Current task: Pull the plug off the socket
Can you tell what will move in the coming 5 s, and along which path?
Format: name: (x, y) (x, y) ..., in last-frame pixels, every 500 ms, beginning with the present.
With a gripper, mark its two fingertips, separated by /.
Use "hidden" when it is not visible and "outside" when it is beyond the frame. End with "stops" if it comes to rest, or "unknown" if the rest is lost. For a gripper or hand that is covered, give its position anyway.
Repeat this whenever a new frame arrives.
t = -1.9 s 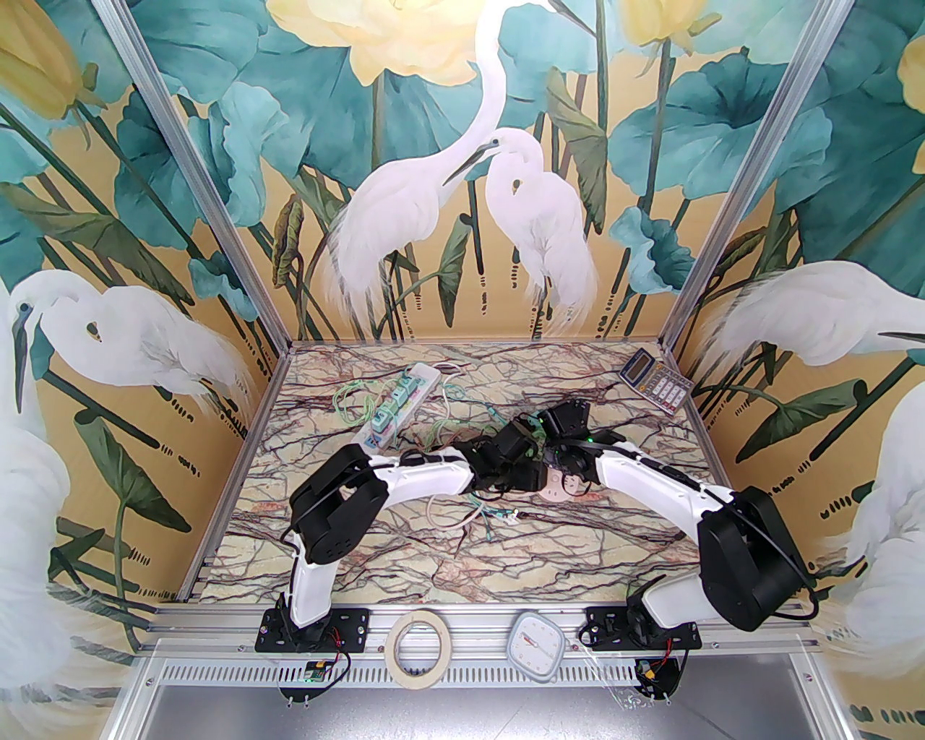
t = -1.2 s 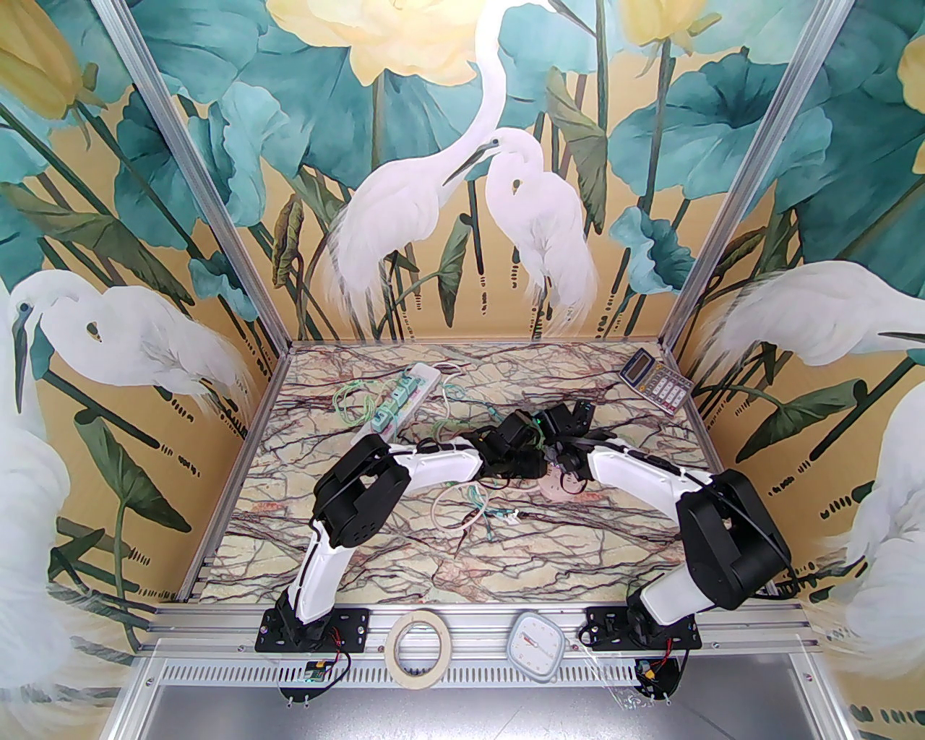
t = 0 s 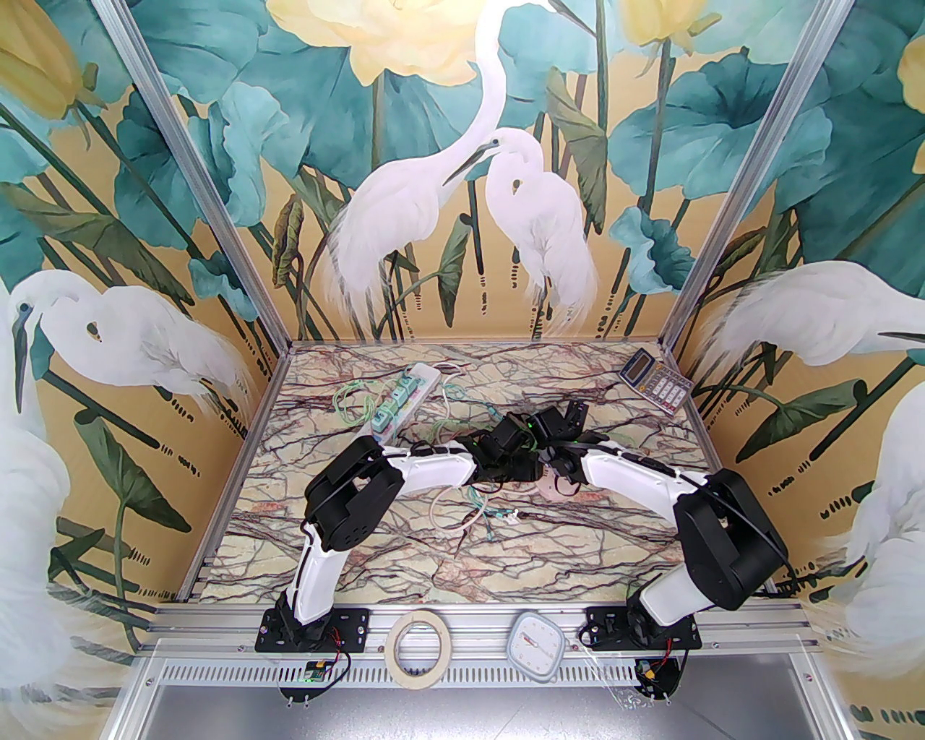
white plug: hidden hidden hidden hidden hidden (551, 438) hidden (545, 452) (562, 449) (561, 408) (551, 389)
light green cable bundle: (532, 436) (537, 438) (552, 434) (574, 426) (564, 412) (533, 422) (509, 438) (513, 440) (533, 433) (546, 416) (545, 410)
left gripper: (543, 478)/(543, 461) (546, 479)/(546, 460) (558, 475)/(558, 452) (517, 483)/(518, 460) (473, 485)/(474, 462) (434, 463)/(431, 441) (390, 427)/(382, 407) (392, 420)/(383, 401) (418, 432)/(411, 412) (433, 461)/(425, 439) (417, 462)/(410, 442)
right gripper: (542, 460)/(555, 454) (546, 456)/(557, 449) (560, 443)/(565, 430) (581, 417)/(585, 404) (574, 405)/(578, 391) (543, 428)/(548, 411) (527, 447)/(531, 430) (528, 443)/(533, 426) (549, 437)/(553, 420) (560, 417)/(566, 401) (546, 420)/(550, 403)

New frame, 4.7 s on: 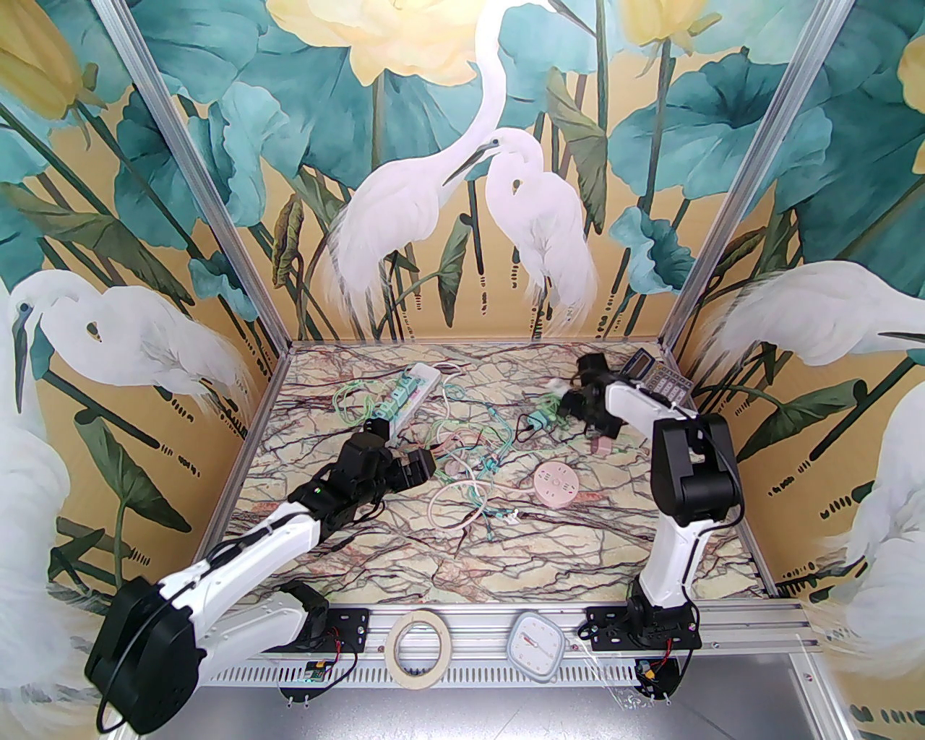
white power strip: (397, 410) (397, 410) (397, 410) (397, 410) (403, 415) (412, 421) (422, 427) (428, 430) stops
white plug: (558, 387) (547, 390) (539, 392) stops
teal plug: (382, 419) (382, 419) (382, 419) (382, 419) (390, 424) (405, 430) (419, 434) (428, 436) hidden hidden hidden
teal plug: (396, 397) (396, 397) (396, 397) (396, 397) (402, 402) (412, 407) (422, 411) (428, 412) (429, 410) hidden hidden
coiled green cable: (357, 400) (357, 400) (357, 400) (360, 401) (368, 406) (377, 413) (384, 420) stops
left gripper: (435, 473)/(428, 451) (409, 457)/(401, 437) (386, 445)/(378, 426) (373, 436)/(366, 419) (376, 434)/(370, 418) (397, 443)/(392, 426) (422, 454)/(418, 434) (438, 458)/(435, 437) (440, 450)/(439, 431) (441, 452)/(436, 431) (440, 448)/(426, 439)
right gripper: (562, 408)/(568, 393) (537, 427)/(542, 408) (515, 442)/(517, 419) (507, 441)/(511, 419) (505, 441)/(509, 419) (504, 441)/(508, 420) (502, 442)/(507, 420) stops

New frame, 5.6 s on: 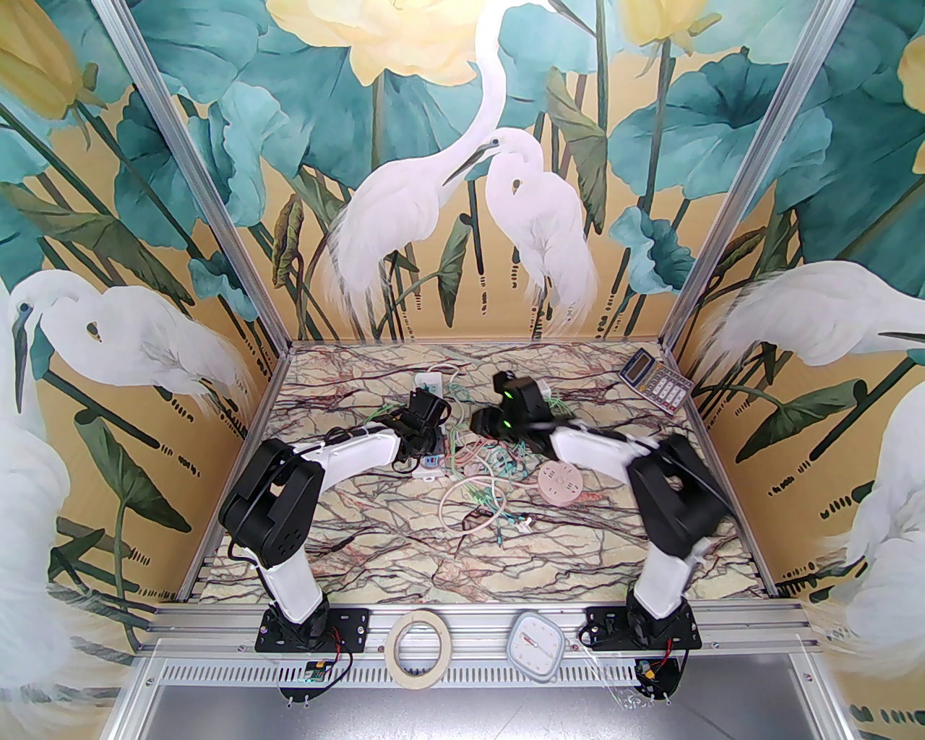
teal plug: hidden hidden hidden hidden (447, 426) hidden hidden hidden (379, 483) stops
left gripper: (438, 447)/(422, 441) (438, 448)/(422, 442) (438, 449)/(422, 443) (441, 447)/(427, 439) (449, 439)/(438, 426) (435, 461)/(426, 445) (415, 490)/(407, 472) (410, 497)/(405, 476) (434, 460)/(432, 437) (444, 437)/(434, 424) (444, 437)/(431, 428)
right gripper: (473, 431)/(474, 412) (460, 428)/(462, 410) (448, 426)/(449, 407) (443, 425)/(444, 406) (444, 425)/(445, 406) (444, 431)/(445, 412) (444, 438)/(445, 419) stops

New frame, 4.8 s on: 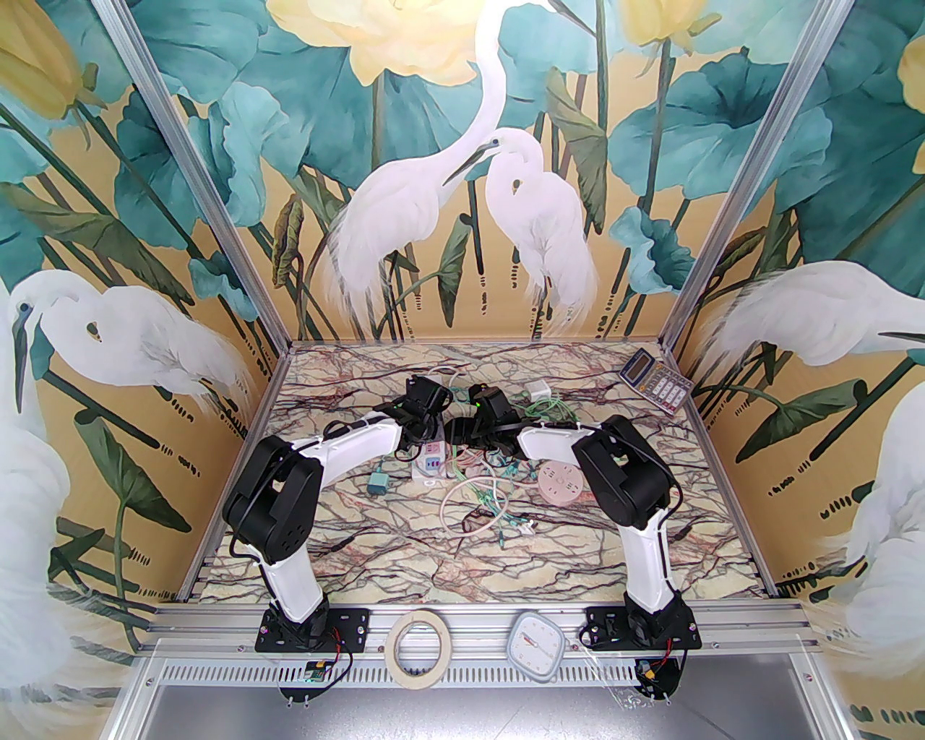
left gripper: (441, 435)/(423, 432) (448, 441)/(442, 423) (443, 443)/(429, 434) (440, 437)/(423, 433) (439, 434)/(422, 431) (437, 434)/(421, 432) (435, 440)/(420, 437) (437, 447)/(421, 442) (437, 447)/(421, 442) (438, 447)/(422, 442) (415, 444)/(403, 437)
right gripper: (444, 441)/(445, 422) (444, 441)/(445, 422) (444, 441)/(445, 422) (445, 440)/(446, 421) (445, 439)/(446, 420) (442, 436)/(443, 417) (439, 429)/(441, 412) stops

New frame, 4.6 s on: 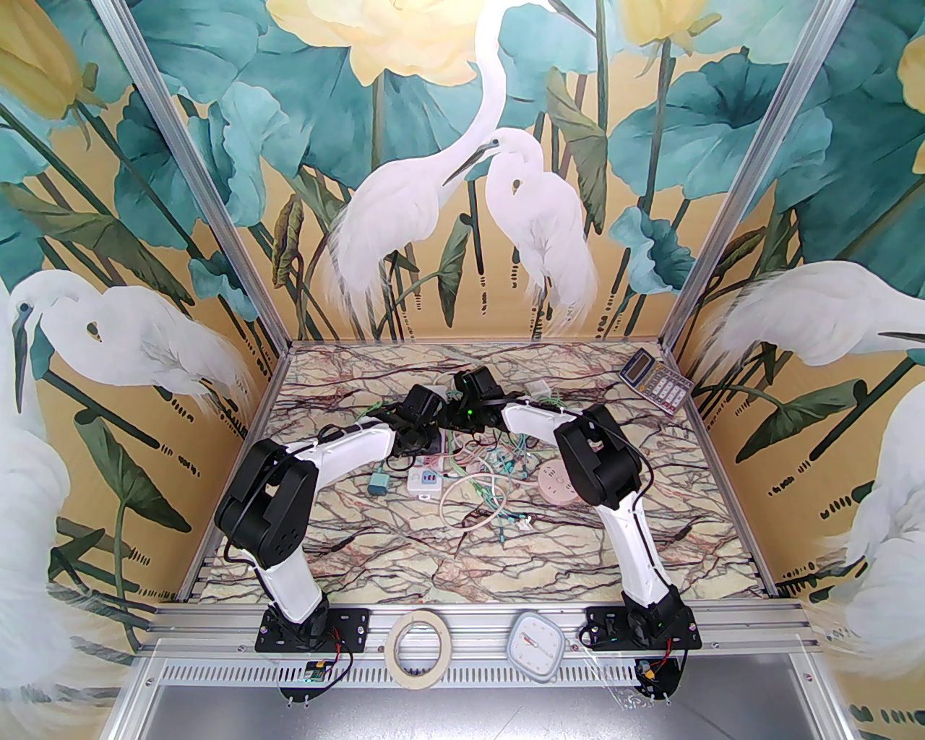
left gripper: (438, 447)/(422, 442) (409, 444)/(398, 436) (380, 441)/(373, 429) (377, 463)/(370, 448) (405, 450)/(399, 433) (433, 437)/(429, 418) (446, 429)/(436, 418) (442, 428)/(426, 425) stops
right gripper: (439, 425)/(442, 406) (439, 425)/(442, 406) (439, 425)/(442, 406) (441, 427)/(444, 408) (449, 429)/(452, 409) (456, 431)/(459, 411) (460, 431)/(462, 412) (458, 431)/(461, 412) (457, 428)/(460, 409) (456, 424)/(459, 405) (454, 420)/(457, 402)

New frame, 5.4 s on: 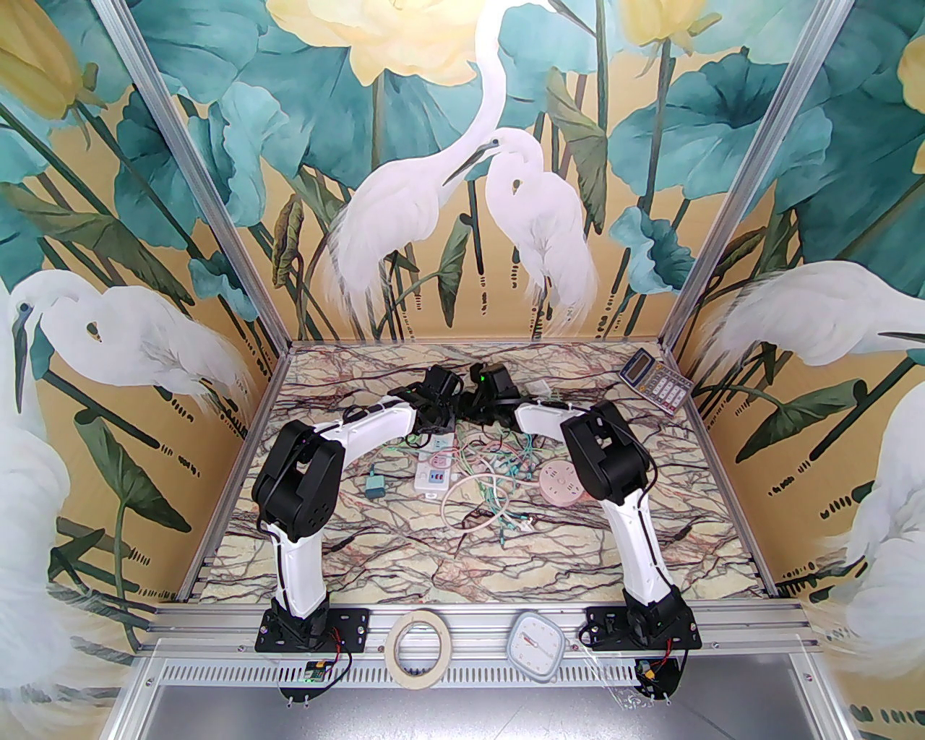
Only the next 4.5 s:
coiled green cable: (395, 435) (398, 435) (401, 435) (405, 435) (393, 438) (377, 444) stops
left gripper: (448, 428)/(432, 425) (448, 428)/(432, 426) (448, 429)/(432, 426) (460, 433)/(446, 428) (429, 437)/(418, 427) (380, 445)/(371, 431) (392, 431)/(380, 418) (412, 422)/(401, 406) (447, 421)/(440, 404) (452, 425)/(435, 421)

